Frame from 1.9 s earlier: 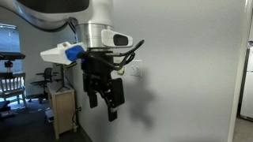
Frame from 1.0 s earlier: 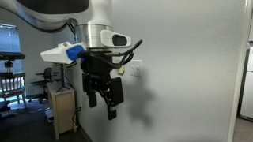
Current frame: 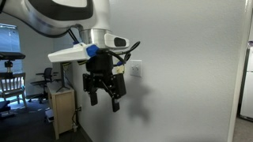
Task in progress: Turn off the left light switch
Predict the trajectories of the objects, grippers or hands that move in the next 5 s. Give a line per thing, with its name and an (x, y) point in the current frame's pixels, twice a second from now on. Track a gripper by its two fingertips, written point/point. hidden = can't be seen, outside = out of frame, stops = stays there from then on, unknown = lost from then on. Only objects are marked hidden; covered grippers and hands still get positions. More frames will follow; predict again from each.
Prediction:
gripper: (116, 110)/(96, 105) (118, 107)/(96, 104) (118, 107)/(96, 104) (118, 107)/(96, 104) (118, 107)/(96, 104) (118, 103)/(97, 101) (118, 96)/(98, 98) (122, 93)/(103, 96) (126, 91)/(108, 94) (125, 86)/(109, 91) (124, 85)/(109, 91)

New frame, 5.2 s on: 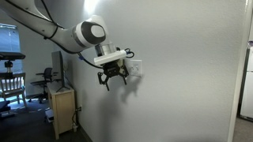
gripper: (125, 84)/(110, 90) (127, 78)/(114, 85) (125, 74)/(114, 82) (123, 73)/(112, 81) (118, 67)/(111, 76) (126, 63)/(121, 71) (130, 65)/(126, 73) (131, 65)/(126, 73) (127, 64)/(123, 72) (127, 65)/(122, 73) (131, 65)/(126, 73)

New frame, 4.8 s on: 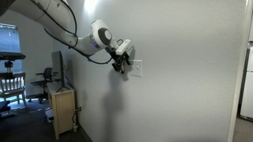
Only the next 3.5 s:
gripper: (129, 65)/(124, 73) (133, 66)/(128, 75) (134, 67)/(128, 75) (132, 67)/(126, 75) (129, 74)/(122, 81) (128, 77)/(122, 84) (128, 77)/(121, 84) (124, 74)/(118, 81)

